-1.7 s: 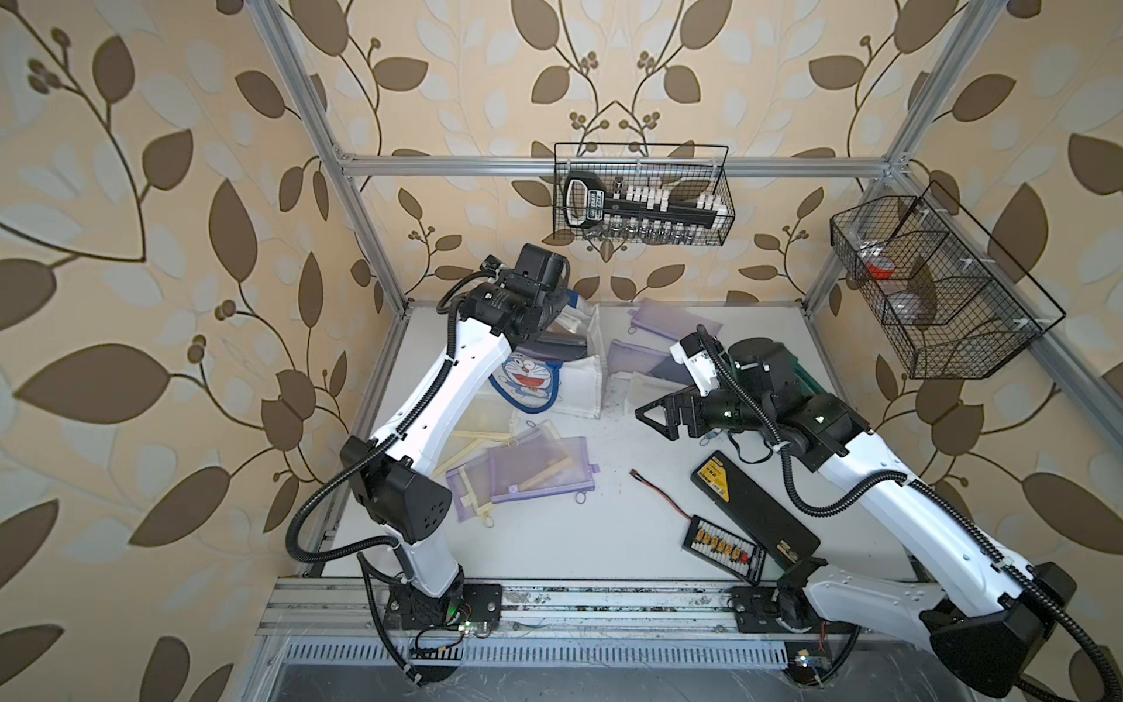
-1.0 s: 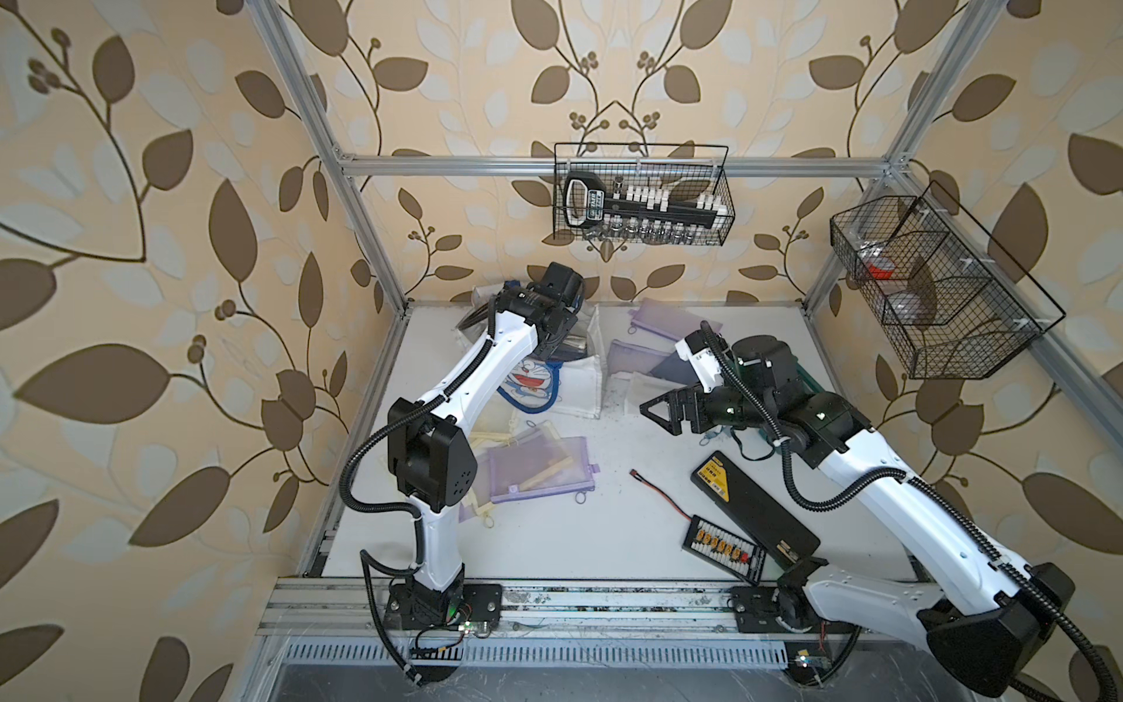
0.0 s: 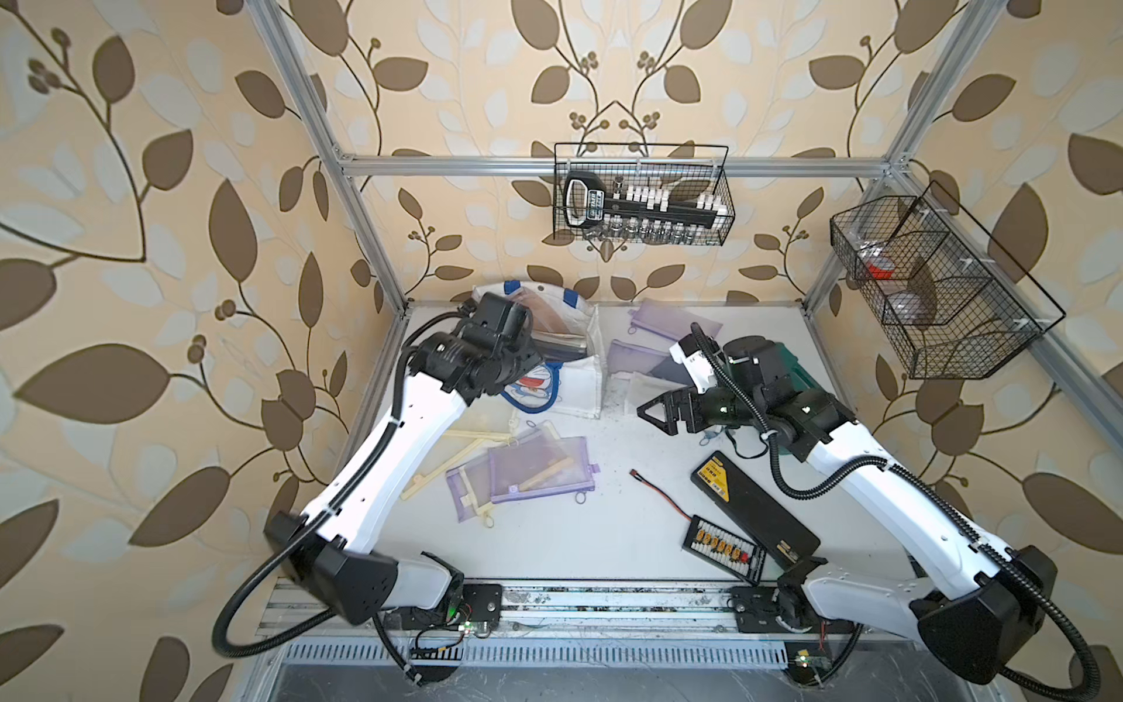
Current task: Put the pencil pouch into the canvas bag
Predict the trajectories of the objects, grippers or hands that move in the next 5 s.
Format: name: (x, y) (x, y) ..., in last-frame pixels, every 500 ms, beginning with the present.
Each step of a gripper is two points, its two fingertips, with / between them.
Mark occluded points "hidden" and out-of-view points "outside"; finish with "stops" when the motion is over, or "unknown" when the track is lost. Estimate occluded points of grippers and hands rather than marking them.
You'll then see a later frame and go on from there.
purple mesh pouch with ring pull: (539, 469) (539, 469) (543, 469) (565, 474) (588, 477) (588, 478) (589, 481) (591, 484) (592, 485) stops
clear mesh pouch with cream trim: (518, 469) (518, 469) (521, 469) (542, 476) (561, 488) stops
lavender mesh pouch: (502, 479) (502, 479) (506, 481) (530, 490) (547, 497) stops
robot's left gripper: (508, 370)/(535, 351) (496, 472)/(523, 453) (493, 467)/(514, 451) (537, 489)/(557, 474) (563, 481)/(587, 468) (561, 454)/(588, 448) (559, 482)/(586, 476) (561, 488)/(584, 482) (571, 482)/(583, 479) (585, 480)/(594, 478) (584, 495)/(600, 491)
robot's right gripper: (639, 411)/(670, 401) (627, 449)/(656, 445) (628, 451)/(655, 446) (632, 462)/(659, 457) (636, 485)/(661, 482) (628, 502)/(651, 503) (616, 496)/(634, 501) (603, 478)/(618, 484) (607, 481)/(623, 487) (611, 481)/(623, 484) (616, 485)/(625, 487)

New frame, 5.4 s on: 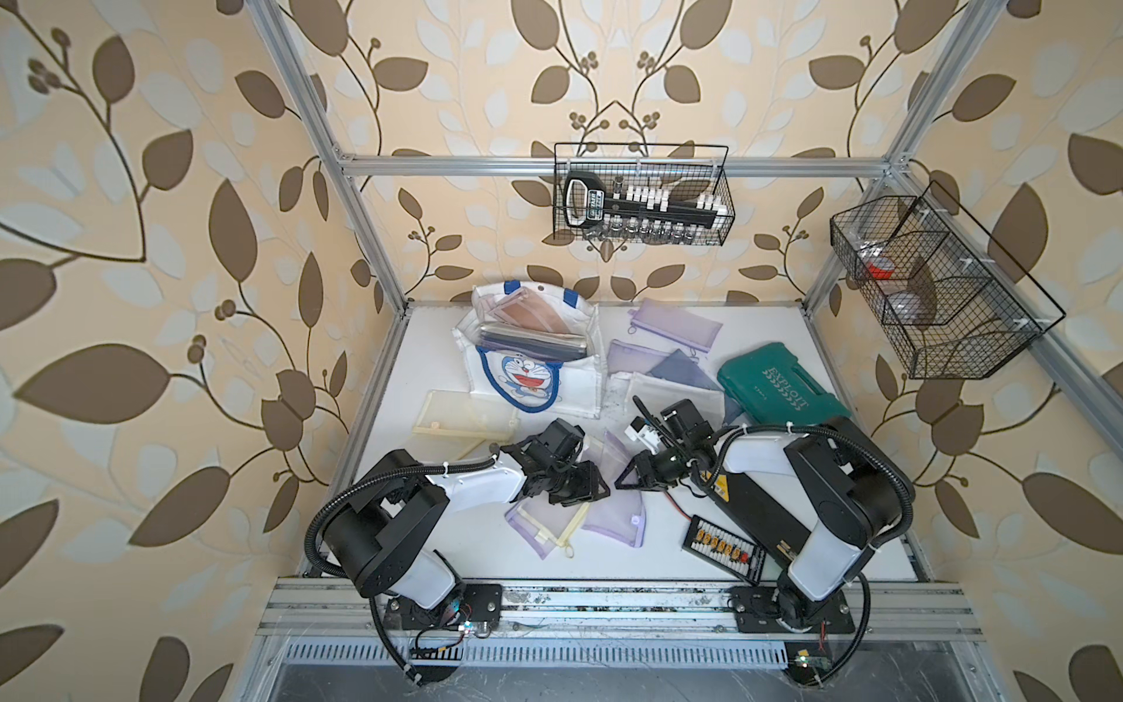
purple mesh pouch with ring pull: (607, 488) (619, 485) (622, 477) (620, 473) (598, 458) (574, 405) (556, 360) (539, 333) stops
robot's left gripper: (595, 497)/(610, 493) (593, 495)/(608, 493) (583, 465)/(616, 463) (598, 459)/(616, 458) (597, 457)/(597, 457) (561, 398)/(562, 398) (528, 314)/(529, 314) (533, 317)/(534, 316) (540, 327)/(543, 322) (528, 343)/(544, 322) (444, 398)/(467, 371)
robot's right gripper: (617, 486)/(626, 487) (624, 485)/(625, 486) (620, 469)/(621, 469) (615, 469)/(615, 469) (610, 459)/(616, 458) (624, 422)/(643, 416) (631, 414)/(658, 406) stops

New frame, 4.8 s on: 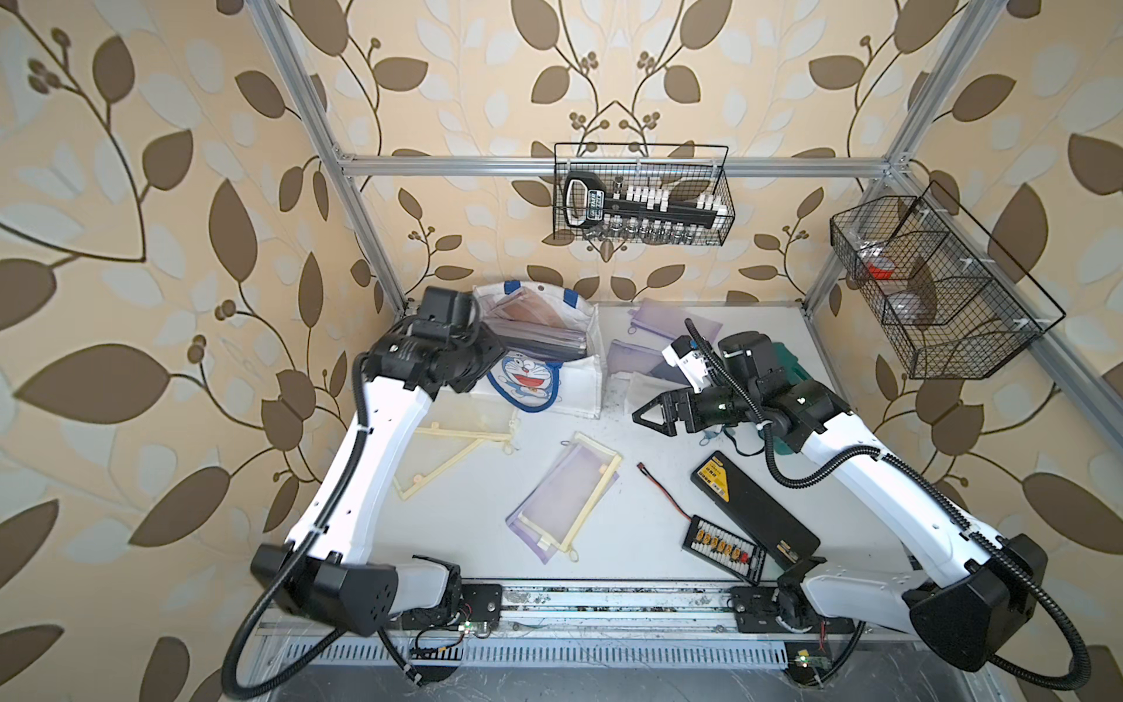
clear mesh pouch with cream trim: (570, 495) (570, 495) (570, 495) (570, 495) (570, 495) (580, 499) (597, 505) (597, 505) (596, 505) (591, 505) (582, 503)
lavender mesh pouch: (558, 502) (558, 502) (558, 502) (558, 502) (558, 502) (566, 506) (579, 512) (579, 512) (579, 512) (577, 512) (568, 512)
yellow mesh pouch: (465, 416) (465, 416) (465, 416) (471, 422) (484, 435) (522, 437) (546, 435) (546, 435) (546, 435) (543, 435) (530, 435)
yellow mesh pouch: (439, 451) (439, 451) (439, 451) (445, 461) (458, 483) (499, 485) (530, 484) (532, 484) (532, 484) (530, 484) (519, 484)
robot's left gripper: (480, 367)/(502, 346) (439, 431)/(451, 409) (446, 432)/(452, 418) (452, 471)/(459, 455) (475, 489)/(485, 473) (524, 493)/(537, 478) (552, 492)/(570, 476) (562, 486)/(592, 476) (558, 492)/(591, 483) (566, 495)/(596, 487) (568, 513)/(592, 505)
robot's right gripper: (634, 417)/(661, 409) (635, 420)/(662, 414) (636, 422)/(663, 415) (634, 420)/(661, 414) (631, 415)/(659, 410) (649, 408)/(676, 408) (653, 430)/(679, 430) (650, 479)/(672, 487) (634, 500)/(656, 509) (619, 498)/(644, 509) (605, 491)/(625, 500)

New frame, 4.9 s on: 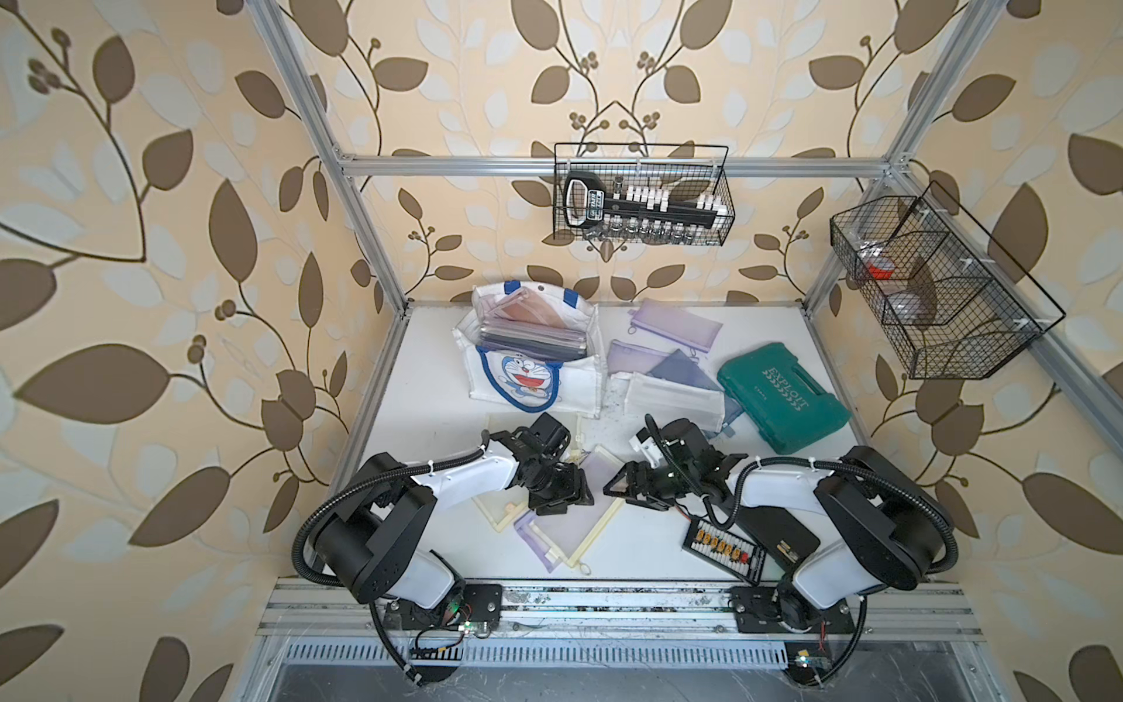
clear mesh pouch with cream trim: (583, 504) (581, 502) (584, 504) (595, 498) (598, 507) (599, 508) (595, 504) (570, 463) (543, 374) (527, 330) (525, 325)
robot's left gripper: (568, 510)/(593, 503) (572, 519)/(594, 510) (575, 504)/(598, 494) (558, 473)/(588, 463) (570, 479)/(597, 471) (579, 493)/(600, 485) (592, 490)/(593, 490) (564, 445)/(565, 445) (543, 335)/(543, 334) (504, 304)/(504, 304) (501, 309)/(501, 308)
robot's right gripper: (605, 491)/(627, 500) (609, 489)/(618, 493) (621, 486)/(622, 486) (629, 476)/(630, 476) (633, 484)/(633, 484) (633, 484)/(634, 484) (634, 483)/(635, 483) (631, 432)/(662, 423) (646, 410)/(683, 402) (652, 434)/(689, 430) (647, 430)/(684, 423)

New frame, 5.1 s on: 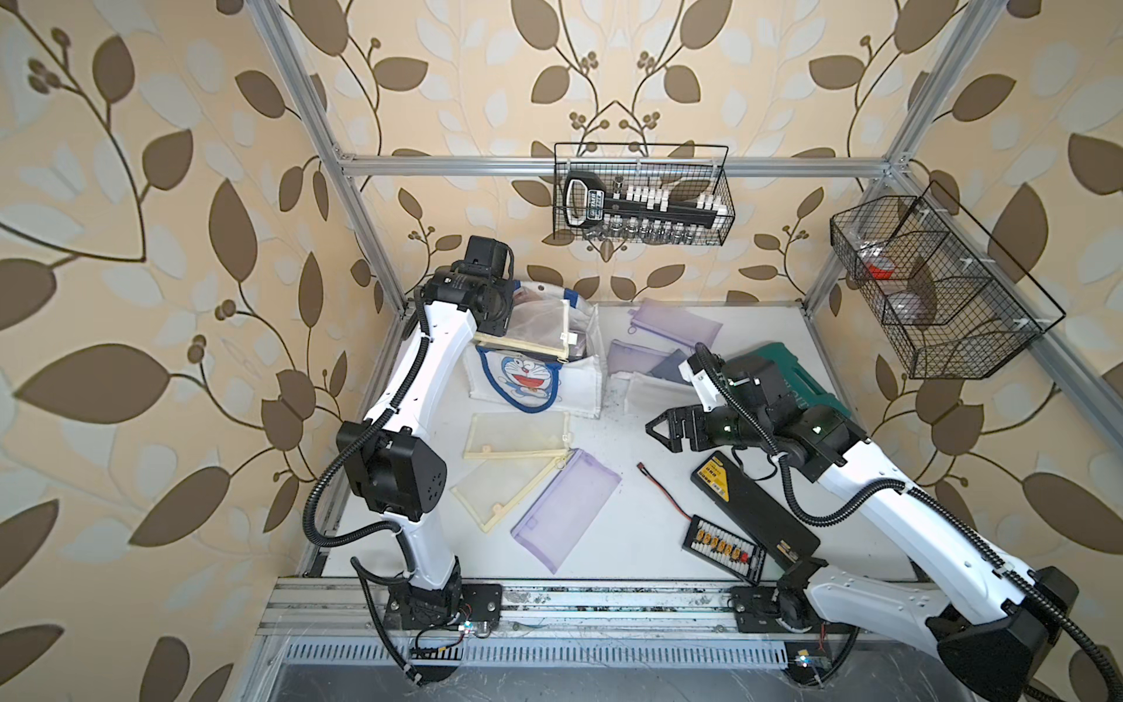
robot's left gripper: (503, 310)/(503, 309) (513, 294)/(513, 293) (515, 333)/(515, 332) (501, 320)/(501, 319) (501, 328)/(501, 327) (503, 306)/(503, 305) (501, 324)/(501, 320) (499, 337)/(503, 323) (528, 346)/(528, 345) (522, 334)/(523, 334) (517, 343)/(517, 342)

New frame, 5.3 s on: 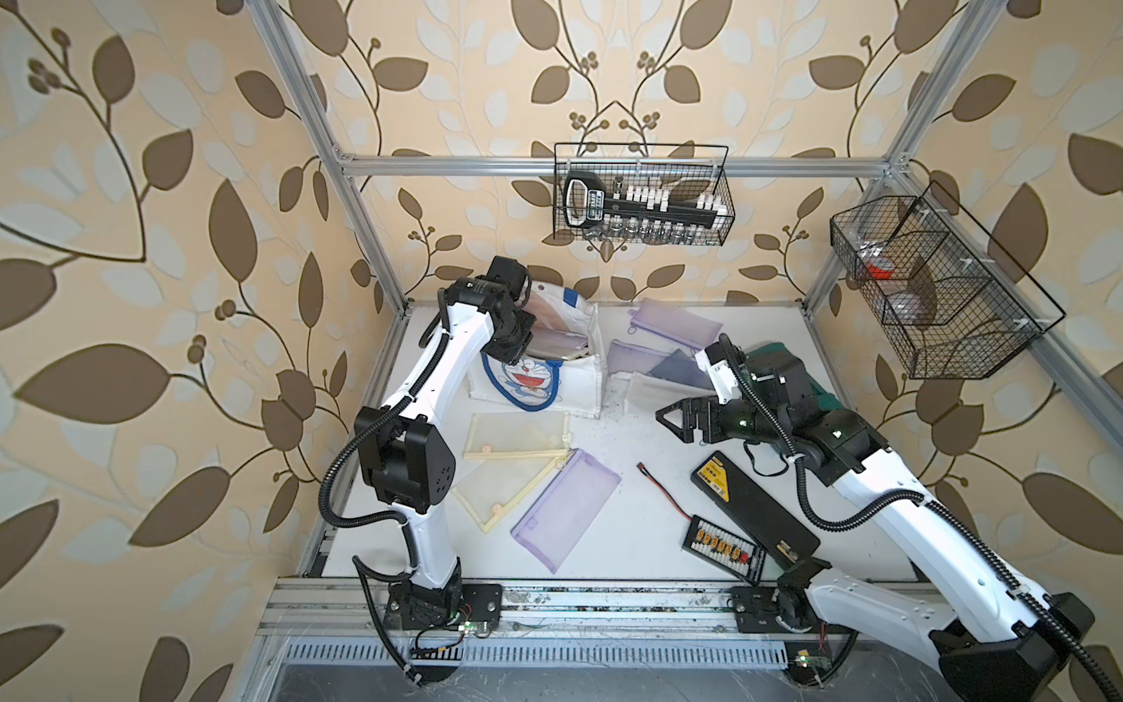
lavender mesh pouch: (565, 509) (565, 509) (565, 509) (565, 509) (569, 508) (604, 504) (612, 498) (632, 481) (637, 471) (642, 462) (644, 456)
robot's left gripper: (523, 350)/(524, 348) (503, 347)/(528, 318) (495, 475)/(528, 448) (518, 501)/(546, 478) (528, 514)/(556, 495) (572, 532)/(598, 517) (585, 529)/(609, 514) (589, 526)/(612, 513) (592, 486)/(616, 468) (616, 449)/(627, 437) (606, 438)/(606, 437)
robot's right gripper: (658, 415)/(692, 409) (657, 415)/(692, 410) (642, 462)/(671, 466) (605, 491)/(633, 500) (590, 500)/(615, 509) (596, 496)/(616, 505) (618, 496)/(631, 502) (628, 488)/(629, 488) (637, 473)/(638, 473) (638, 468)/(638, 468) (641, 457)/(641, 456)

